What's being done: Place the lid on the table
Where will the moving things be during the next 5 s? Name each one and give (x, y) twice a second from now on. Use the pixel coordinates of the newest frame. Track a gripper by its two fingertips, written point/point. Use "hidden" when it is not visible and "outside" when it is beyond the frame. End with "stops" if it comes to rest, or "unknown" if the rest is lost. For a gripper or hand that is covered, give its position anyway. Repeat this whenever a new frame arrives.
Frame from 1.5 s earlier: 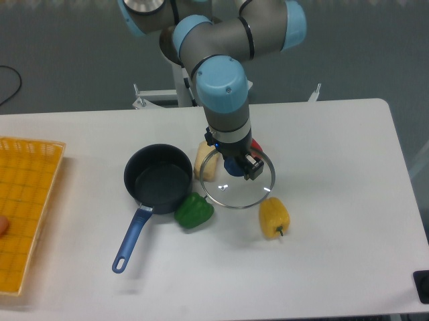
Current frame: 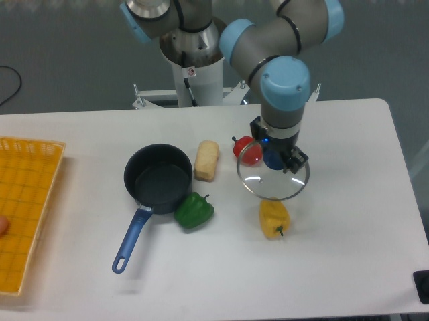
glass lid with blue knob: (273, 169) (294, 171) (313, 179) (321, 185) (323, 189) (324, 192) stops
gripper: (284, 168)/(268, 154) (309, 167)/(294, 153) (327, 180)/(311, 166) (332, 185)/(317, 171) (334, 190)/(319, 176) (334, 192)/(320, 178) (334, 194)/(320, 180) (335, 194)/(320, 180) (336, 194)/(321, 179) (338, 196)/(319, 178) (344, 197)/(319, 173)

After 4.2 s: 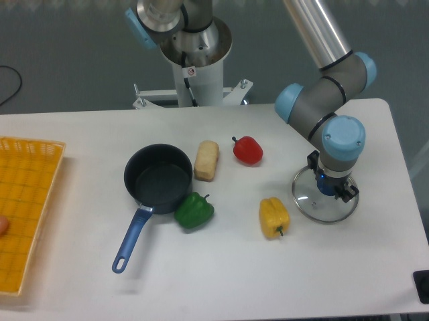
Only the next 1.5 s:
gripper: (337, 195)/(320, 179) (339, 197)/(318, 176) (354, 195)/(327, 171) (351, 183)/(323, 158)

